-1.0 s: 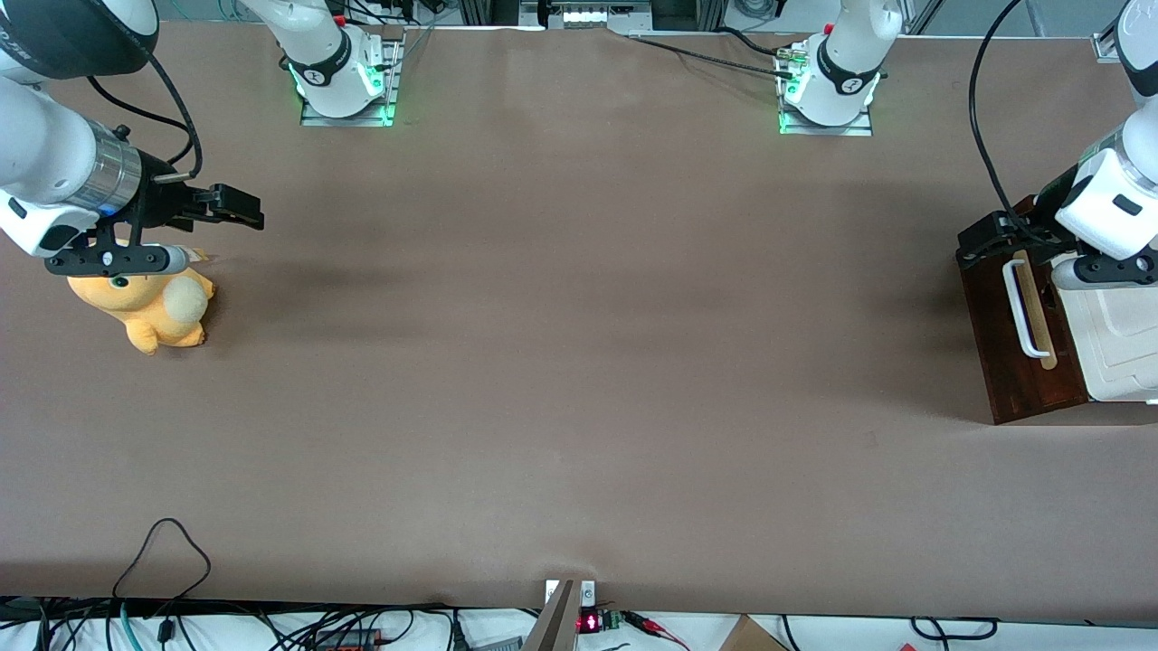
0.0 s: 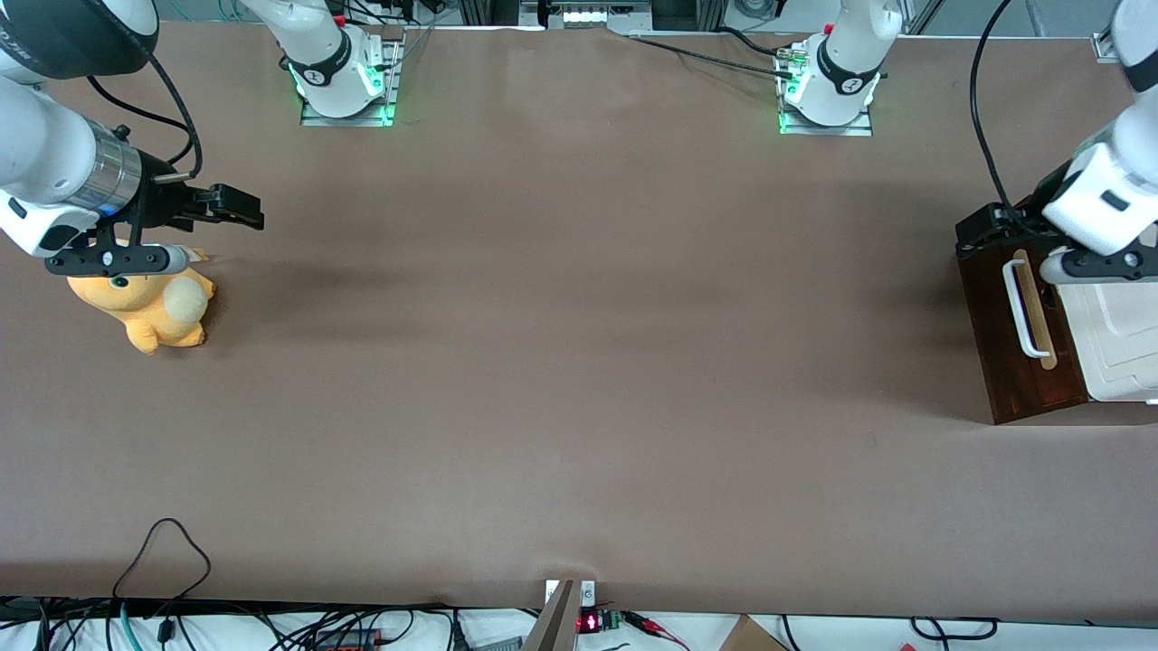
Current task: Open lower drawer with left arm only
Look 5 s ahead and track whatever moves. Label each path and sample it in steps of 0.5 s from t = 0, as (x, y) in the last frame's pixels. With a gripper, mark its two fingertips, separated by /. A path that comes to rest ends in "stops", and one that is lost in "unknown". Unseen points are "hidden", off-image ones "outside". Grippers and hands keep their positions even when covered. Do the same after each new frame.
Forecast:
gripper: (961, 252)/(1034, 250) (911, 272)/(982, 254) (905, 283)/(963, 272) (951, 290)/(1010, 281) (978, 301)/(1036, 297) (987, 302)/(1037, 299) (993, 290)/(1039, 281) (998, 293)/(1038, 282) (1009, 295)/(1036, 288) stops

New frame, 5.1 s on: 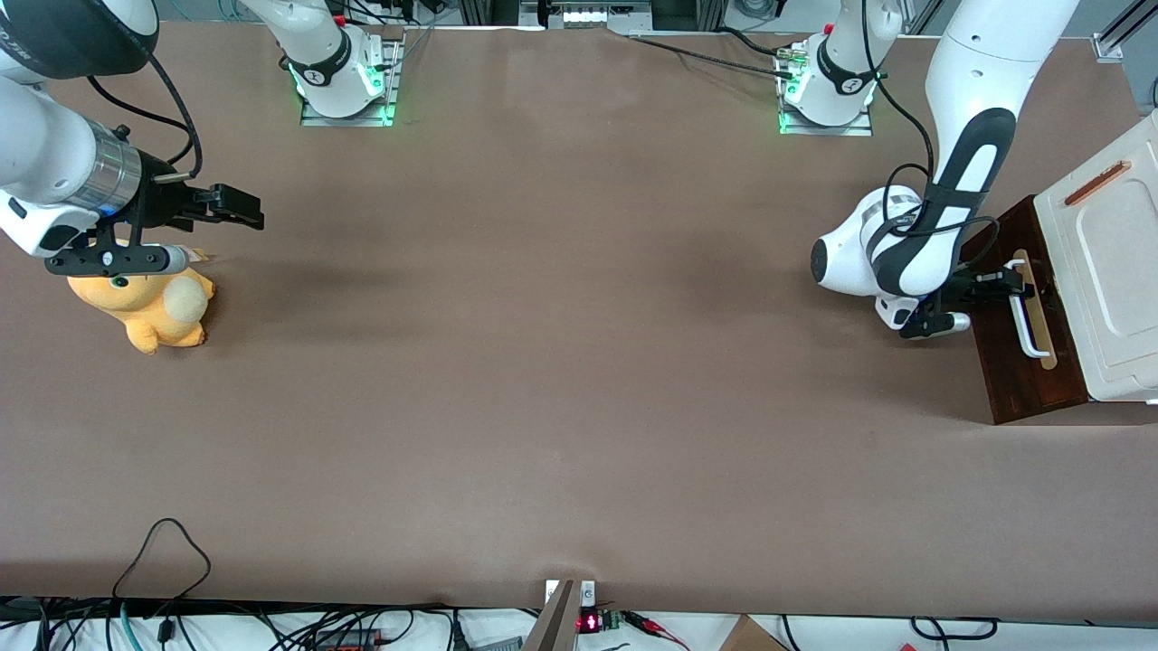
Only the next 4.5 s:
wooden drawer with white handle: (1082, 311) (1082, 311) (1077, 311) (1052, 311) (1022, 312) (1011, 313) stops
gripper: (1014, 296)/(1035, 291) (1021, 295)/(1034, 292) (1020, 297)/(1029, 294) (988, 300)/(997, 297) (951, 303)/(959, 300) (936, 307)/(952, 303) (899, 305)/(946, 289) (871, 294)/(935, 271) (926, 253)/(999, 239) (975, 241)/(1047, 240)

